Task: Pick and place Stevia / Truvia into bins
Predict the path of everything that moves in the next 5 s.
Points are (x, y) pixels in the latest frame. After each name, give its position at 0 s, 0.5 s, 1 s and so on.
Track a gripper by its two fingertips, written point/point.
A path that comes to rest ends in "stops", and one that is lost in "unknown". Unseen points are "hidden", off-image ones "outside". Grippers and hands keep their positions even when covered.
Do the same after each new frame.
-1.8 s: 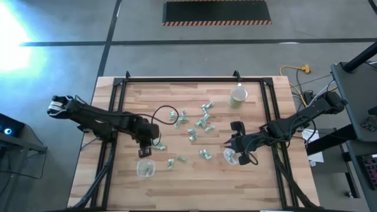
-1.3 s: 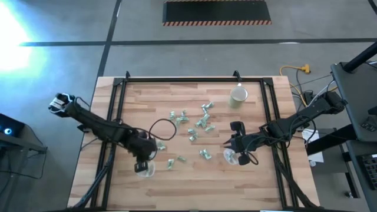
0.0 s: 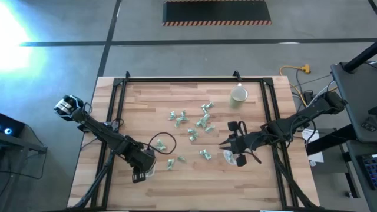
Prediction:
green sweetener packet: (210, 128) (210, 128) (210, 128) (210, 128) (210, 128) (210, 128) (210, 128) (210, 128) (209, 128) (212, 125) (225, 137)
robot's left gripper: (144, 168)/(144, 170) (145, 161)/(145, 165) (157, 133)/(158, 136) (156, 122)/(157, 125) stops
robot's right gripper: (220, 147)/(219, 145) (218, 148)/(218, 146) (212, 142)/(211, 140) (209, 131)/(209, 130) (210, 129)/(210, 128) (209, 131)/(209, 126) (210, 132)/(210, 127) (210, 131)/(210, 128) (209, 129)/(209, 128) (213, 128)/(213, 127) (226, 140)/(226, 139)

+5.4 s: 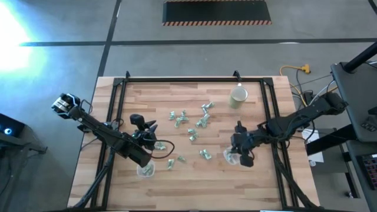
robot's left gripper: (156, 121)/(157, 124) (156, 121)/(157, 124) (156, 121)/(157, 124) (159, 127)/(160, 130) (161, 135)/(160, 138) (170, 125)/(170, 129) (175, 121)/(175, 124) (179, 123)/(179, 127) (178, 124)/(178, 127) (177, 121)/(177, 124) (177, 122)/(177, 122)
robot's right gripper: (231, 152)/(231, 152) (234, 155)/(234, 155) (234, 157)/(234, 153) (232, 156)/(232, 152) (227, 157)/(226, 154) (224, 154)/(223, 152) (222, 150)/(222, 147) stops

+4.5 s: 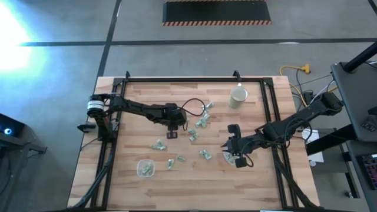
robot's left gripper: (177, 121)/(177, 124) (177, 122)/(177, 122) (177, 121)/(177, 121) (175, 120)/(175, 120) (174, 120)/(174, 122) (175, 116)/(175, 123) (175, 118)/(175, 124) (175, 120)/(175, 123) (175, 121)/(175, 122) (174, 120)/(174, 120) (167, 127)/(167, 127)

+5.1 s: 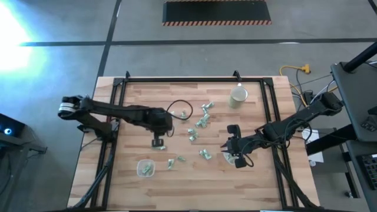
green sweetener packet: hidden (158, 145) (152, 159) (149, 166) hidden hidden (148, 170) stops
robot's left gripper: (166, 131)/(166, 131) (157, 146)/(157, 146) (149, 161)/(149, 161) (147, 168)/(147, 168) (147, 168)/(147, 168) (144, 168)/(145, 173) (146, 158)/(147, 163) (156, 129)/(158, 134) (154, 125)/(156, 130) (151, 121)/(154, 125) (151, 120)/(154, 124)
robot's right gripper: (222, 150)/(221, 148) (221, 151)/(221, 148) (220, 151)/(220, 148) (219, 151)/(218, 149) (219, 151)/(218, 149) (218, 151)/(218, 149) (218, 150)/(217, 148) (213, 128)/(213, 126) (207, 124)/(207, 118) (202, 120)/(205, 115) (201, 121)/(204, 115)

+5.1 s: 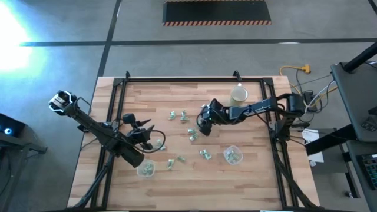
green sweetener packet: hidden hidden hidden hidden (206, 123) (212, 126) (224, 141) (230, 152) (232, 154) stops
robot's left gripper: (151, 120)/(154, 124) (151, 120)/(154, 124) (151, 120)/(154, 124) (151, 120)/(154, 124) (151, 120)/(154, 124) (151, 120)/(154, 124) (151, 119)/(154, 124) (152, 120)/(155, 124) (152, 119)/(155, 124) (152, 119)/(155, 124) (159, 132)/(160, 137)
robot's right gripper: (201, 121)/(205, 115) (202, 124)/(206, 117) (205, 123)/(208, 118) (206, 121)/(207, 120) (205, 120)/(205, 120) (211, 127)/(211, 127) (224, 143)/(224, 143) (230, 154)/(230, 154) (232, 154)/(232, 154) (232, 156)/(232, 152) (228, 146)/(228, 142)

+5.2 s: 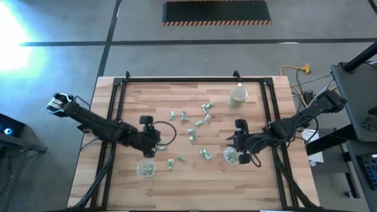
green sweetener packet: (172, 115) (172, 115) hidden hidden hidden hidden hidden hidden (160, 126) (154, 141) (150, 157)
robot's left gripper: (161, 132)/(161, 138) (166, 115)/(166, 120) (172, 110)/(173, 114) (173, 110)/(174, 115) (172, 113)/(173, 117) (170, 114)/(171, 117) (170, 115)/(171, 115) (166, 115)/(166, 115) (162, 124)/(162, 124) (155, 145)/(155, 145) (148, 161)/(148, 161)

